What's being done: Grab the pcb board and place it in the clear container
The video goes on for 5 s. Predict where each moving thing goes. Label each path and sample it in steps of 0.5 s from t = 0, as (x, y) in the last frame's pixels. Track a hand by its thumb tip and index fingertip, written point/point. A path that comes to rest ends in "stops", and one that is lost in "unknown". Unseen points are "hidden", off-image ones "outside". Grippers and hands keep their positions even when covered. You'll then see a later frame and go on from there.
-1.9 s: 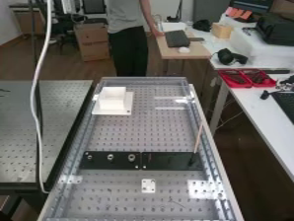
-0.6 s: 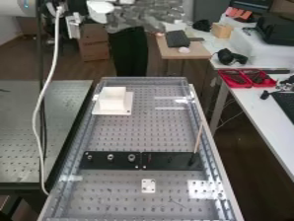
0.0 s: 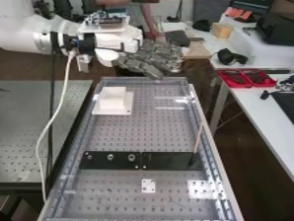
white and grey robot hand: (154, 57)/(179, 53) (146, 92)/(166, 93) (142, 117)/(158, 116) (143, 135)/(158, 133) (149, 148)/(161, 145) (151, 149)/(161, 148) (150, 153)/(159, 152) (150, 155)/(157, 154) (150, 156)/(157, 154) (149, 156)/(156, 155) (148, 157)/(153, 157)
human hand in black glove on the left: (151, 1)/(159, 1) (151, 13)/(158, 13) (152, 21)/(159, 20) (154, 27)/(161, 26) (156, 31)/(164, 31) (157, 33)/(164, 32) (157, 34)/(164, 34) (157, 34)/(164, 35) stops

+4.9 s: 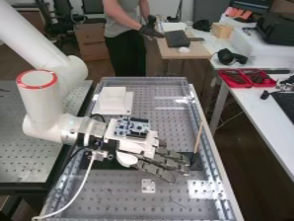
white and grey robot hand: (148, 157)/(153, 157) (148, 157)/(153, 157) (151, 149)/(156, 148) (152, 110)/(157, 110) (155, 75)/(160, 74) (162, 78)/(167, 78) (164, 89)/(168, 89) (164, 95)/(169, 95) (164, 97)/(169, 97) (164, 98)/(173, 97) (164, 96)/(181, 94)
human hand in black glove on the left: (157, 36)/(163, 37) (157, 36)/(163, 36) (156, 26)/(162, 26) (154, 13)/(160, 12) (156, 11)/(162, 10) (158, 19)/(164, 19) (160, 23)/(165, 23) (160, 25)/(165, 25) (160, 26)/(166, 25) (160, 25)/(166, 25) (159, 22)/(166, 21)

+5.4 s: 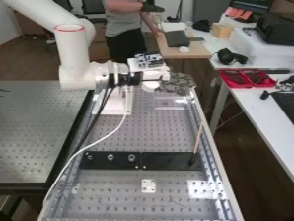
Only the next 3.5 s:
white and grey robot hand: (164, 87)/(186, 85) (154, 73)/(181, 68) (133, 80)/(162, 76) (129, 78)/(159, 73) (129, 74)/(159, 70) (130, 69)/(160, 65) (131, 64)/(160, 59) (131, 62)/(160, 57)
human hand in black glove on the left: (155, 11)/(164, 10) (150, 2)/(158, 1) outside outside outside outside outside outside
human hand, bare on the right: (157, 37)/(164, 36) (167, 40)/(176, 39) (166, 40)/(175, 39) (166, 40)/(175, 39) (166, 40)/(176, 38) (167, 40)/(176, 37) (160, 38)/(168, 38) (150, 37)/(155, 40)

